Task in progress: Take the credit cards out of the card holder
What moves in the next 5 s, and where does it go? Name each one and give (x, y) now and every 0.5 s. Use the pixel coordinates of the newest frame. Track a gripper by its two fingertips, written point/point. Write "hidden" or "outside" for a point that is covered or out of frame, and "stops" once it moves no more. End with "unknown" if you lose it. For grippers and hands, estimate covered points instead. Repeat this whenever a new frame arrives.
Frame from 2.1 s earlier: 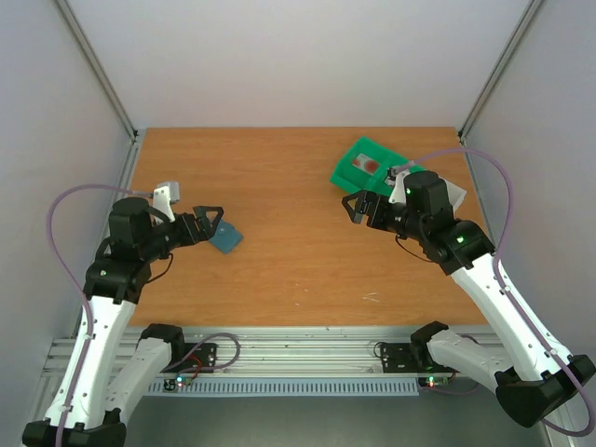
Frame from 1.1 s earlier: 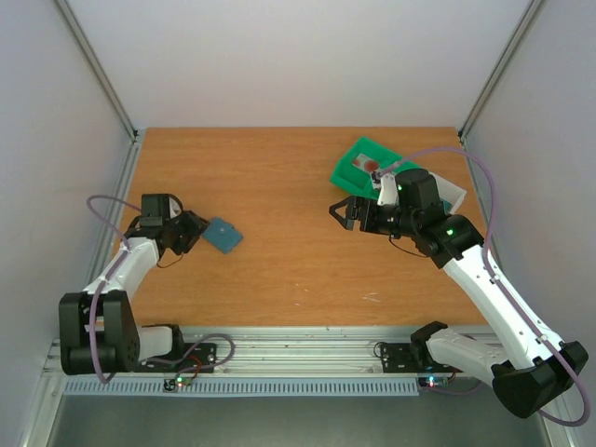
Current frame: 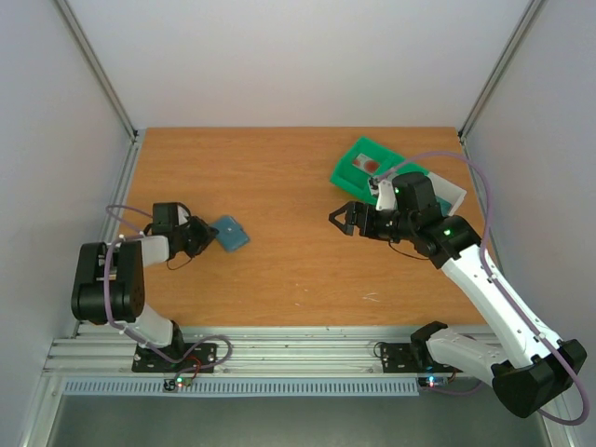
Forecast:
blue card holder: (230, 234) (252, 246) (280, 264) (292, 271) (292, 272) (293, 271) (295, 270) (296, 271) (297, 272) (294, 274) (286, 276)
robot's left gripper: (216, 234)/(217, 232) (239, 242)/(240, 242) (269, 259)/(270, 259) (275, 268)/(279, 264) (278, 269)/(281, 266) (280, 267)/(280, 266) (280, 265)/(281, 264) (280, 266)/(280, 266) (275, 270)/(282, 262) (261, 260)/(276, 253) (261, 269)/(276, 261)
robot's right gripper: (330, 225)/(355, 215) (319, 240)/(341, 231) (306, 259)/(319, 252) (293, 276)/(302, 271) (284, 271)/(293, 266) (287, 269)/(295, 265) (293, 265)/(298, 262) (304, 261)/(304, 261) (311, 261)/(311, 261) (297, 259)/(297, 259) (290, 258)/(290, 258)

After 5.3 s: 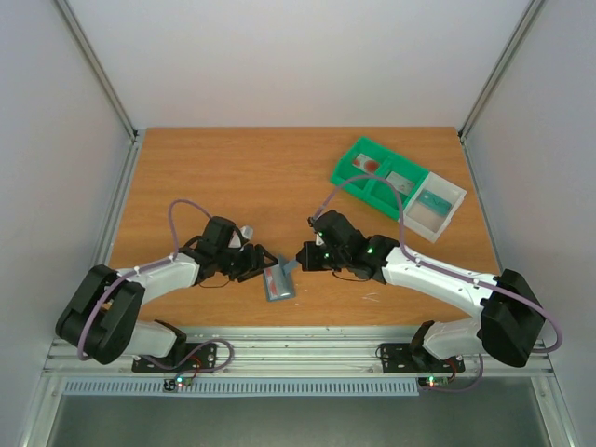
blue card holder: (280, 278) (288, 278) (292, 277) (285, 279) (284, 280) (290, 278) (296, 278) stops
robot's right gripper: (297, 257)/(297, 257) (325, 264)/(325, 264) (333, 272)/(337, 271) (311, 257)/(320, 254) (274, 267)/(282, 263) (292, 270)/(299, 266) (305, 280)/(312, 276) (305, 278)/(312, 275) (291, 270)/(305, 263) (286, 275)/(301, 268) (313, 274)/(325, 267)

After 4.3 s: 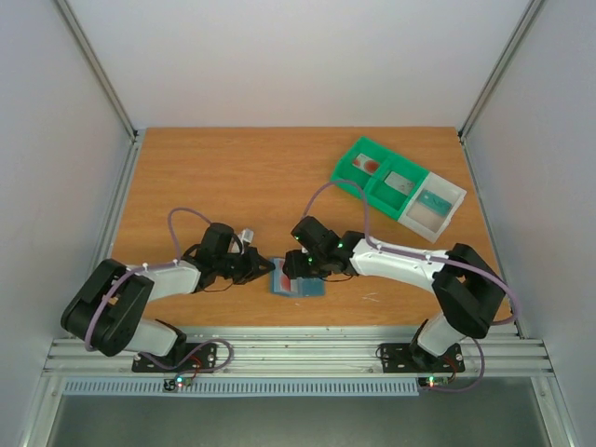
robot's left gripper: (273, 268)/(273, 268) (271, 270)/(271, 270) (270, 272)/(270, 272) (267, 273)/(269, 272) (259, 270)/(266, 266) (267, 275)/(271, 272) stops
robot's right gripper: (285, 274)/(300, 266) (304, 273)/(318, 266) (299, 265)/(310, 259) (281, 274)/(289, 270) (284, 277)/(291, 273) (287, 282)/(293, 279) (290, 280)/(294, 279) (293, 279)/(294, 278) stops

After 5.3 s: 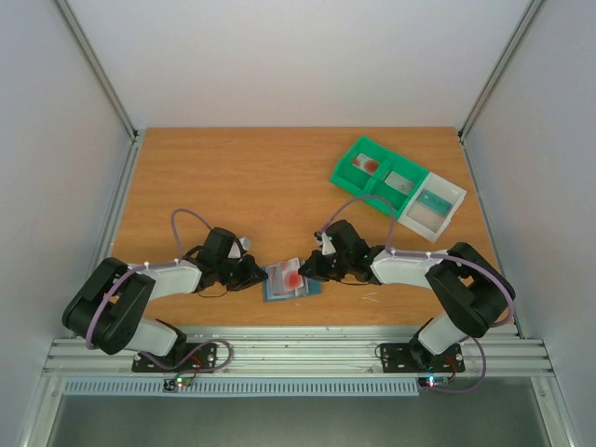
white card with red circles: (292, 275) (295, 271) (297, 267) (295, 269) (289, 276) (288, 276) (289, 270) (288, 246) (286, 234) (293, 223) (312, 209)
robot's left gripper: (264, 278)/(266, 277) (264, 278)/(265, 277) (260, 277)/(267, 274) (267, 255)/(276, 253) (274, 259)/(278, 260) (277, 261)/(277, 261) (278, 253)/(278, 253) (273, 232)/(273, 232) (268, 220)/(268, 220) (266, 220)/(266, 220) (250, 227)/(265, 221)
robot's right gripper: (299, 272)/(299, 272) (308, 271)/(308, 271) (309, 264)/(309, 264) (302, 266)/(302, 266) (297, 269)/(297, 269) (296, 272)/(296, 272) (295, 266)/(299, 259) (295, 247)/(305, 241) (299, 237)/(301, 236) (299, 234)/(299, 234) (309, 220)/(309, 220)

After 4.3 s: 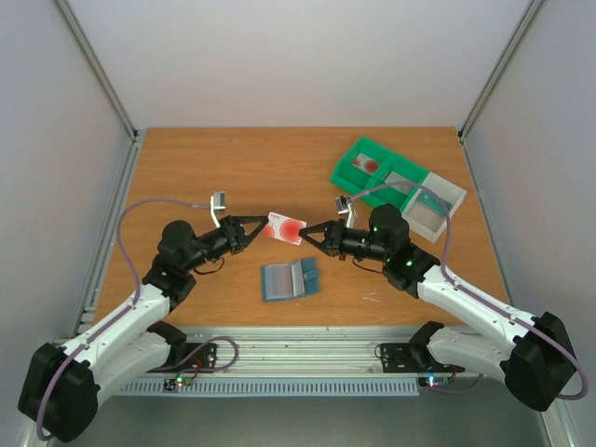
white card with red circles: (285, 228) (304, 215) (324, 201) (341, 187) (354, 173) (365, 162) stops
robot's left gripper: (267, 220)/(267, 220) (258, 227)/(267, 220) (242, 234)/(265, 231) (238, 243)/(264, 243) (236, 244)/(263, 243) (237, 243)/(265, 240) (234, 239)/(263, 233) (231, 233)/(261, 229) (229, 233)/(259, 228) (227, 233)/(257, 228) (220, 231)/(252, 227)
robot's right gripper: (300, 234)/(300, 234) (302, 233)/(302, 233) (321, 204)/(321, 204) (345, 185)/(345, 185) (353, 165)/(353, 165) (366, 157)/(366, 157) (366, 153)/(366, 153) (366, 156)/(366, 156) (368, 151)/(369, 151) stops

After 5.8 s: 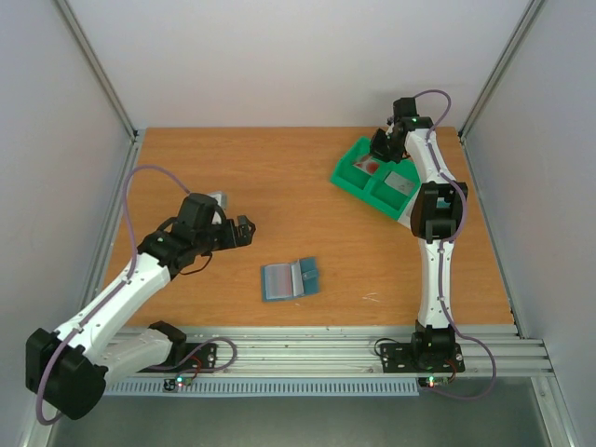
robot's left gripper: (222, 233)/(254, 230) (225, 232)/(256, 229) (240, 238)/(265, 236) (259, 257)/(278, 251) (262, 270)/(278, 264) (262, 278)/(275, 273) (268, 277)/(274, 274) stops
robot's right gripper: (370, 153)/(373, 153) (371, 152)/(376, 153) (355, 156)/(360, 157) (337, 182)/(343, 182) (313, 224)/(319, 222) (293, 247)/(299, 245) (287, 272)/(292, 270) (302, 276)/(307, 274) (295, 274)/(300, 272) (290, 279)/(293, 278) (292, 279)/(292, 279)

